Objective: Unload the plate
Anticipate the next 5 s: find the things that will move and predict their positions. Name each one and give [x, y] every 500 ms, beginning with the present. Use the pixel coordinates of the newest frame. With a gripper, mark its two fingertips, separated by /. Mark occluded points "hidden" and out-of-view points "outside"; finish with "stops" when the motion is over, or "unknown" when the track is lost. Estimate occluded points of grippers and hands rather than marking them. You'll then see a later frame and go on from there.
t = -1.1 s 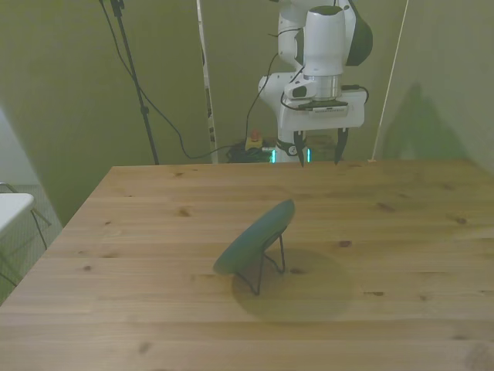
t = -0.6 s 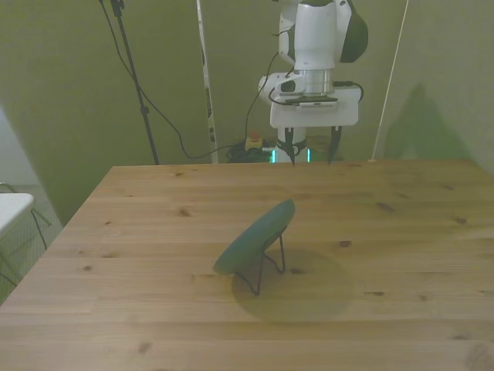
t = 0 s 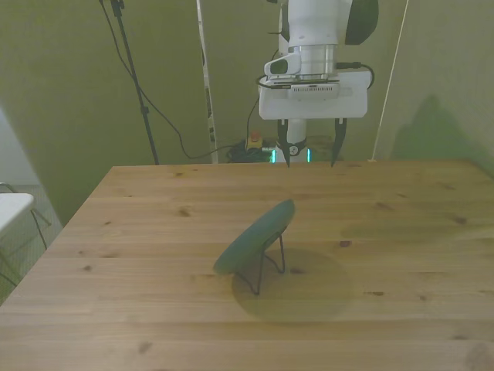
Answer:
teal plate: [255, 237] [255, 237] [255, 237] [255, 237] [255, 237] [255, 237] [255, 237] [251, 233] [242, 223] [233, 212] [271, 197]
black wire plate stand: [255, 264] [255, 264] [255, 264] [255, 264] [255, 264] [255, 264] [255, 264] [252, 264] [244, 264] [237, 265] [235, 265]
gripper: [289, 164]/[328, 164] [303, 164]/[349, 165] [277, 187]/[323, 197] [265, 187]/[312, 201] [257, 217]/[301, 237] [259, 211]/[302, 231] [258, 214]/[301, 235] [270, 219]/[295, 231] [277, 219]/[287, 224] [271, 202]/[271, 202] [310, 174]/[310, 174]

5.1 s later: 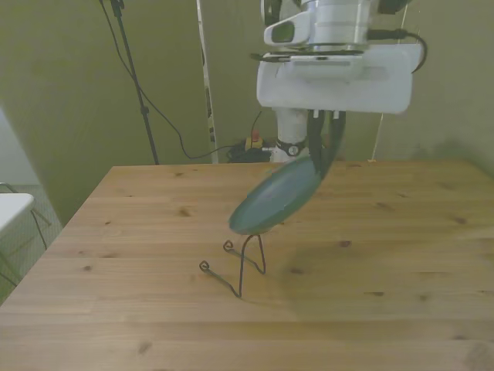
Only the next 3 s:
teal plate: [276, 196] [315, 188] [322, 198] [322, 208] [325, 216] [330, 231] [328, 230]
gripper: [318, 173]/[318, 173] [372, 161]/[372, 161] [358, 181]/[359, 181] [362, 196]/[362, 196] [362, 197]/[362, 197] [358, 197]/[368, 197] [351, 185]/[379, 185]

